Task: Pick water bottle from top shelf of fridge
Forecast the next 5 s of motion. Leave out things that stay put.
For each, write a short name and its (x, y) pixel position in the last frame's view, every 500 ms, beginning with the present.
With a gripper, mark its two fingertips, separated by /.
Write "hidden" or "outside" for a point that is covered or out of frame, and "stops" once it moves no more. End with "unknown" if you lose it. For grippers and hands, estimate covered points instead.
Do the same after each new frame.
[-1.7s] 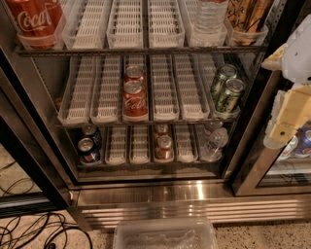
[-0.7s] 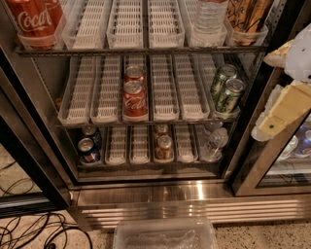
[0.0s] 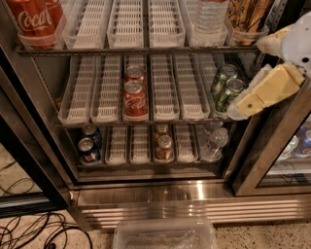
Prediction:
robot gripper with yellow fingers: (230, 113)/(257, 44) (218, 98)/(250, 32) (209, 91)/(249, 25) (204, 89)/(251, 21) (194, 82)/(252, 14) (187, 68)/(258, 7) (183, 62)/(260, 6) (182, 58)/(260, 7) (181, 54)/(259, 6) (185, 49)/(257, 5) (189, 44)/(256, 4)

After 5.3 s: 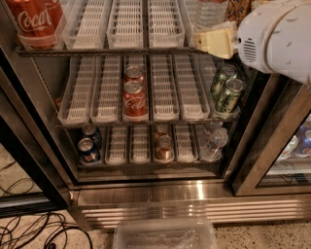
robot gripper with yellow fingers: (194, 38)/(252, 4) (193, 38)/(253, 3) (188, 39)/(257, 1) (190, 38)/(258, 2) (194, 36)/(259, 3) (190, 35)/(250, 6) (185, 33)/(242, 8) (191, 29)/(249, 4) (190, 31)/(256, 1) (187, 35)/(259, 2) (187, 36)/(251, 7)

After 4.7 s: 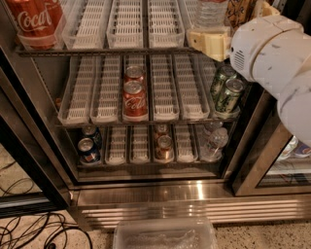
robot gripper with yellow fingers: (188, 35)/(259, 2) (186, 36)/(248, 9) (184, 32)/(241, 8) (180, 24)/(235, 4) (177, 17)/(230, 0) (179, 14)/(231, 0) (180, 11)/(232, 0) (182, 8)/(231, 0) (186, 6)/(228, 0) (189, 4)/(225, 0) (191, 2)/(225, 0)

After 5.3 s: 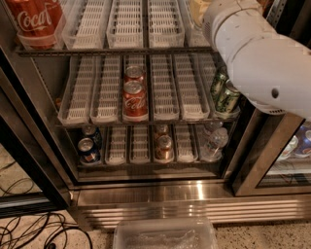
clear plastic water bottle: (208, 6) (210, 1) (215, 0) (219, 2) (216, 2) (205, 7) (199, 9) (170, 27) (145, 41) (131, 39) (100, 50)
robot gripper with yellow fingers: (191, 0)/(225, 0) (195, 0)/(229, 0) (201, 0)/(234, 0) (203, 0)/(238, 0) (199, 0)/(234, 0) (186, 0)/(222, 0) (179, 0)/(216, 0) (147, 19)/(186, 14) (119, 41)/(161, 33) (101, 38)/(147, 28) (72, 56)/(116, 41)

